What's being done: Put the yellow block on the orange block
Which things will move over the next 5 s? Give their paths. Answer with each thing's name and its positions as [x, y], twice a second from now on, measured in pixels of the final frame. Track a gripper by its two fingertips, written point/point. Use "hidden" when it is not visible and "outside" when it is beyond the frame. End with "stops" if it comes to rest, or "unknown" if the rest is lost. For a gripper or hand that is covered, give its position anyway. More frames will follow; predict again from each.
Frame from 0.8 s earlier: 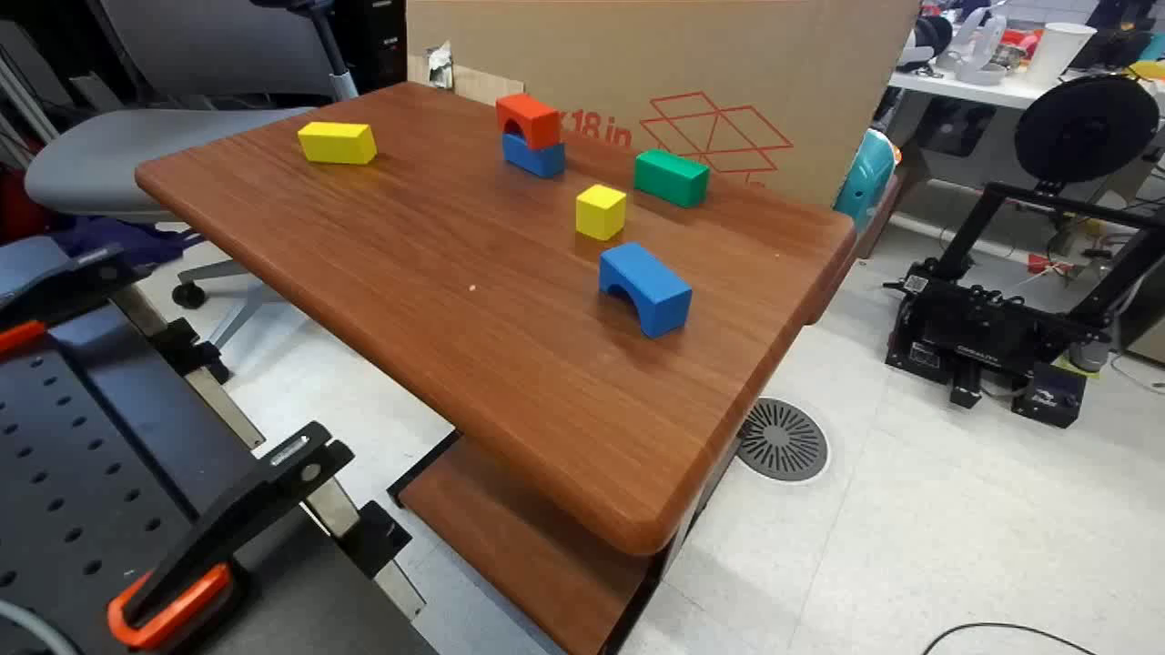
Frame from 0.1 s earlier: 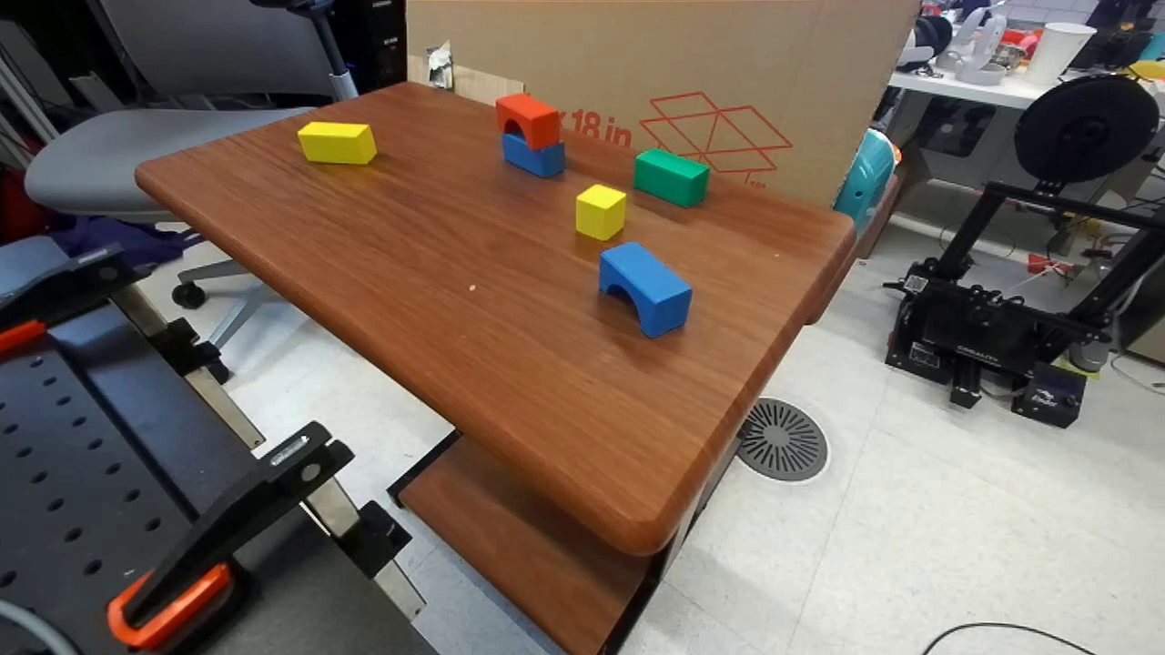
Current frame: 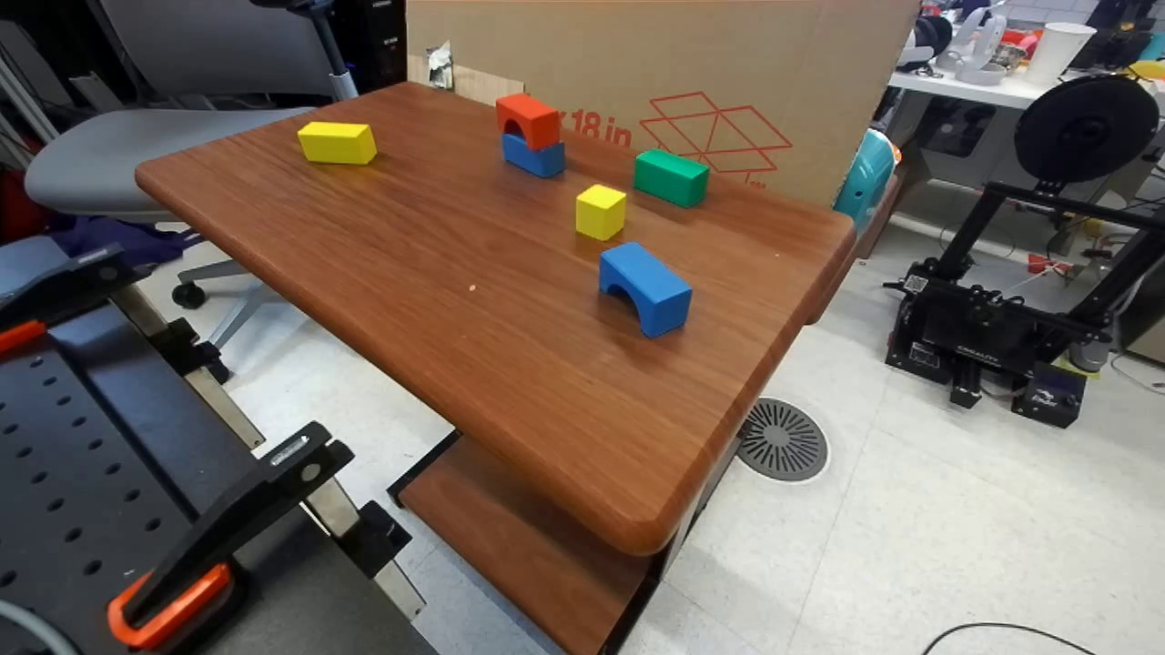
long yellow rectangular block: [337, 142] [337, 142] [337, 142] [337, 142] [337, 142] [337, 142] [333, 139] [325, 116] [350, 70] [390, 18] [436, 15]
black two-finger gripper: outside outside outside [242, 56]/[346, 55] [256, 87]/[356, 86] [275, 121]/[370, 120] [296, 137]/[372, 141] [298, 113]/[368, 127] [328, 66]/[393, 85] [375, 11]/[432, 34] [423, 9]/[477, 33]

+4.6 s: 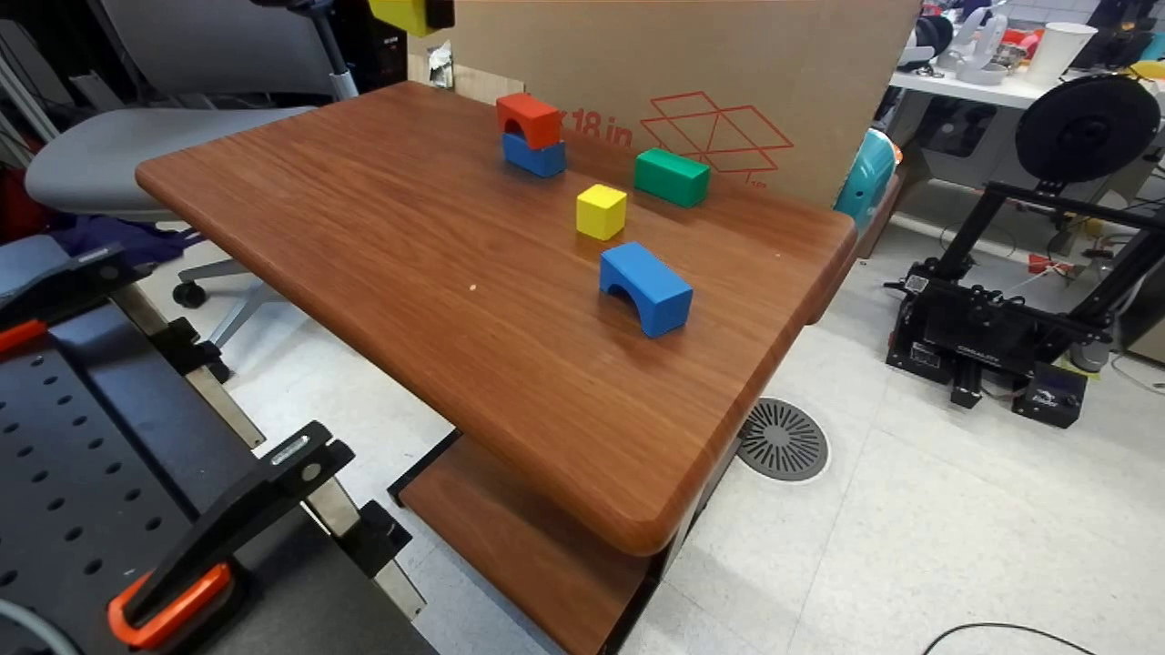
long yellow rectangular block: [399, 7] [445, 17] [492, 26] [522, 45] [524, 61] [524, 73] [524, 82] stops
black two-finger gripper: [384, 0]/[440, 24] [433, 11]/[486, 35] [482, 23]/[532, 47] [512, 43]/[562, 65] [513, 56]/[561, 78] [510, 65]/[560, 87] [504, 69]/[560, 91] [498, 72]/[559, 94] [485, 45]/[549, 63] [455, 1]/[523, 12] [446, 0]/[513, 9]

